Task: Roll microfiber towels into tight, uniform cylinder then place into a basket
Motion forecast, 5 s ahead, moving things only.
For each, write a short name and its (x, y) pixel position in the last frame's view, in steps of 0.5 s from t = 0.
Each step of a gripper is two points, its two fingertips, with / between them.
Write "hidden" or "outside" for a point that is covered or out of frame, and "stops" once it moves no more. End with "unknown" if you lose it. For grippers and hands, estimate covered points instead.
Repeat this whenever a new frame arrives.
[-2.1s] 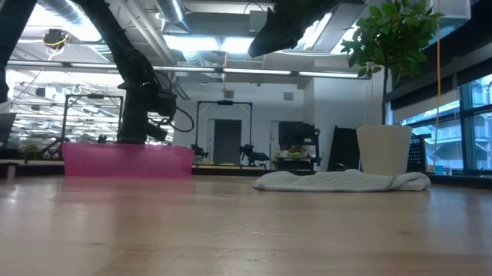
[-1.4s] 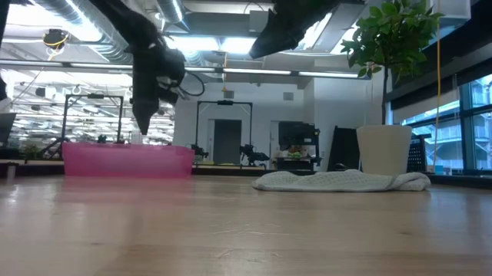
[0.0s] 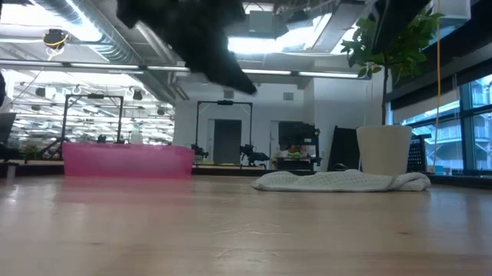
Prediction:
white waffle-weave towel: (341, 181) (342, 181) (343, 181) (333, 182) (310, 183) (286, 185) (260, 187) (254, 188) stops
robot's left gripper: (254, 92)/(252, 90) (271, 156)/(267, 161) (266, 180)/(264, 185) (255, 199)/(254, 201) (237, 197)/(237, 197) (164, 191)/(164, 191) (109, 199)/(108, 199) (101, 198)/(101, 198) stops
robot's right gripper: (375, 43)/(371, 49) (380, 28)/(376, 35) (380, 28)/(376, 35) (381, 28)/(376, 36) (387, 55)/(381, 60) (380, 125)/(376, 130) (391, 160)/(383, 158) (363, 163)/(358, 162) (353, 165)/(357, 168) (357, 174)/(363, 177) (363, 183)/(365, 184)

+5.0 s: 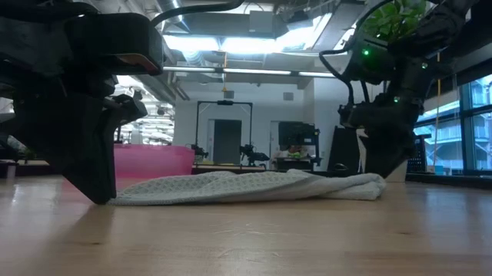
white waffle-weave towel: (254, 187) (257, 186) (259, 154) (261, 123) (263, 92) (269, 100) (272, 107) (263, 122) (264, 156) (259, 161) (259, 169)
robot's left gripper: (103, 198)/(103, 198) (116, 172)/(116, 172) (160, 63)/(160, 63) outside outside (201, 20)/(201, 20) (184, 12)/(184, 12) (136, 26)/(136, 26) (76, 61)/(76, 61) (82, 91)/(82, 91) (155, 110)/(155, 110)
robot's right gripper: (363, 183)/(365, 184) (342, 151)/(342, 151) (320, 59)/(320, 59) (334, 13)/(334, 13) outside (337, 0)/(337, 0) (348, 4)/(348, 4) (398, 62)/(398, 62) (439, 102)/(439, 102) (429, 140)/(429, 140) (359, 133)/(359, 133)

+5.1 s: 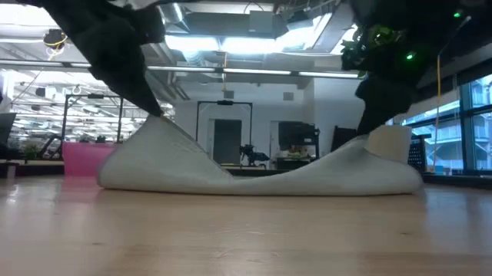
white waffle-weave towel: (260, 170) (264, 165) (266, 163) (258, 177) (263, 181) (265, 181) (264, 182) (241, 186) (238, 186) (232, 189) (218, 194)
robot's left gripper: (159, 113)/(159, 113) (168, 116)/(168, 116) (169, 122)/(169, 122) (171, 121)/(173, 122) (167, 141)/(170, 142) (161, 186)/(163, 188) (146, 194)/(146, 195) (150, 175)/(150, 173) (173, 158)/(175, 158) (164, 189)/(166, 192) (158, 186)/(158, 185)
robot's right gripper: (355, 132)/(355, 132) (349, 128)/(349, 128) (348, 132)/(349, 132) (348, 139)/(351, 136) (333, 148)/(340, 148) (350, 173)/(358, 174) (359, 184)/(368, 182) (344, 170)/(351, 166) (329, 148)/(332, 150) (347, 178)/(353, 175) (347, 179)/(354, 175)

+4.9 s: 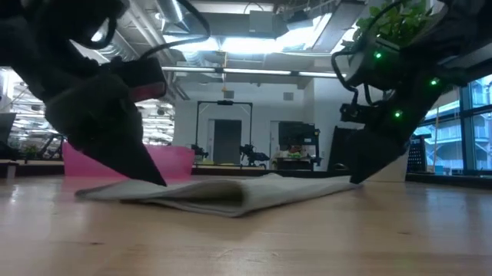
white waffle-weave towel: (219, 193) (211, 198) (211, 198) (252, 200) (251, 202) (250, 202) (246, 199) (238, 184) (218, 165) (224, 159) (244, 161)
robot's left gripper: (158, 188)/(159, 188) (178, 137)/(177, 133) (175, 186)/(176, 185) (184, 197)/(185, 194) (188, 149)/(187, 145) (186, 139)/(183, 134) (187, 137)/(184, 132) (179, 135)/(174, 130) (165, 131)/(157, 126) (170, 131)/(164, 126) (172, 131)/(166, 126)
robot's right gripper: (348, 180)/(355, 176) (323, 148)/(330, 148) (308, 165)/(312, 172) (301, 186)/(306, 186) (323, 141)/(313, 141) (372, 161)/(333, 156) (365, 215)/(329, 201) (318, 180)/(316, 179) (252, 125)/(252, 125) (248, 127)/(248, 127) (258, 129)/(258, 129)

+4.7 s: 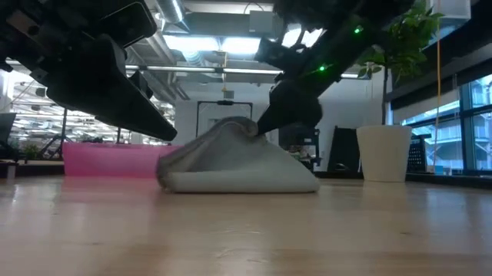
white waffle-weave towel: (235, 161) (251, 161) (266, 156) (269, 163) (271, 170) (273, 175) (273, 175) (272, 179) (270, 183) stops
robot's left gripper: (172, 131)/(166, 126) (172, 131)/(166, 126) (181, 133)/(176, 129) (179, 135)/(175, 130) (179, 135)/(175, 130) (187, 135)/(184, 132) (193, 140)/(192, 136) (196, 137)/(196, 134) (196, 138)/(196, 135) (194, 141)/(193, 138) (193, 142)/(192, 140)
robot's right gripper: (251, 129)/(251, 129) (264, 129)/(264, 128) (267, 116)/(267, 116) (274, 118)/(275, 118) (274, 121)/(278, 118) (265, 137)/(271, 134) (287, 175)/(293, 173) (302, 191)/(304, 189) (294, 171)/(291, 173) (274, 166)/(274, 166) (277, 172)/(276, 174)

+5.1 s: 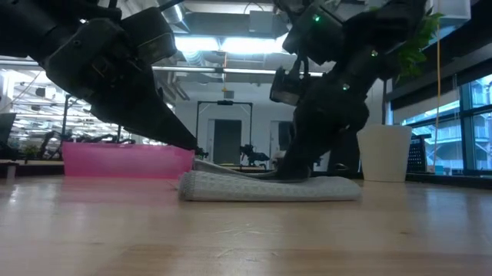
robot's left gripper: (193, 142)/(192, 140) (192, 143)/(191, 140) (192, 143)/(191, 140) (193, 143)/(191, 140) (190, 137)/(185, 135) (204, 89)/(198, 88) (213, 77)/(210, 70) (206, 155)/(199, 161) (202, 198)/(195, 210) (192, 210)/(191, 211) (188, 212)/(188, 212)
robot's right gripper: (275, 173)/(274, 173) (263, 166)/(266, 164) (246, 150)/(251, 149) (250, 131)/(249, 133) (303, 148)/(287, 148) (334, 109)/(317, 109) (349, 108)/(329, 108) (348, 108)/(328, 108) (347, 107)/(328, 108) (349, 149)/(327, 145) (335, 203)/(314, 189)

